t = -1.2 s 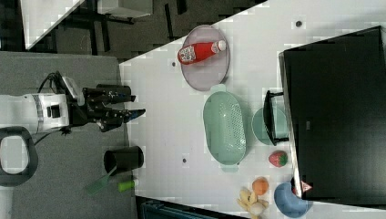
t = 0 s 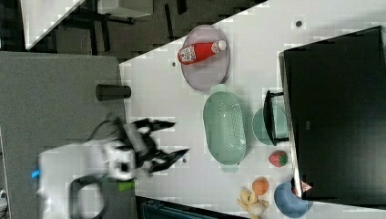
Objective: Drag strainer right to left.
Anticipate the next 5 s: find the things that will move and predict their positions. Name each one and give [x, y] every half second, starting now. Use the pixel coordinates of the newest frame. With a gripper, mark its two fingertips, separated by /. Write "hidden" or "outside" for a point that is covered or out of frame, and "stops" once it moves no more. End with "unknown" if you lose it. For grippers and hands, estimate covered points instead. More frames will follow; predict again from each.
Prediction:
green oval strainer: [224, 128] [224, 128] [224, 128] [223, 128] [215, 129] [207, 130] [197, 132] [186, 134] [179, 131] [171, 130] [163, 131]
black two-finger gripper: [176, 123]/[189, 149] [218, 118]/[226, 143] [222, 117]/[228, 141] [224, 116]/[229, 140] [213, 119]/[217, 141] [202, 121]/[205, 143] [193, 123]/[195, 144] [184, 125]/[186, 145] [176, 120]/[177, 140] [170, 119]/[170, 138] [161, 121]/[162, 141]

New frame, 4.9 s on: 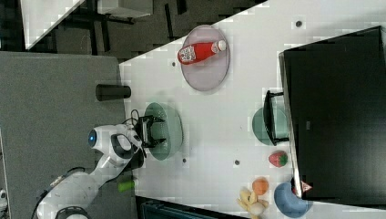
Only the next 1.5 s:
black two-finger gripper: [165, 120]/[166, 140] [149, 124]/[150, 146] [134, 126]/[135, 151] [123, 110]/[134, 139]

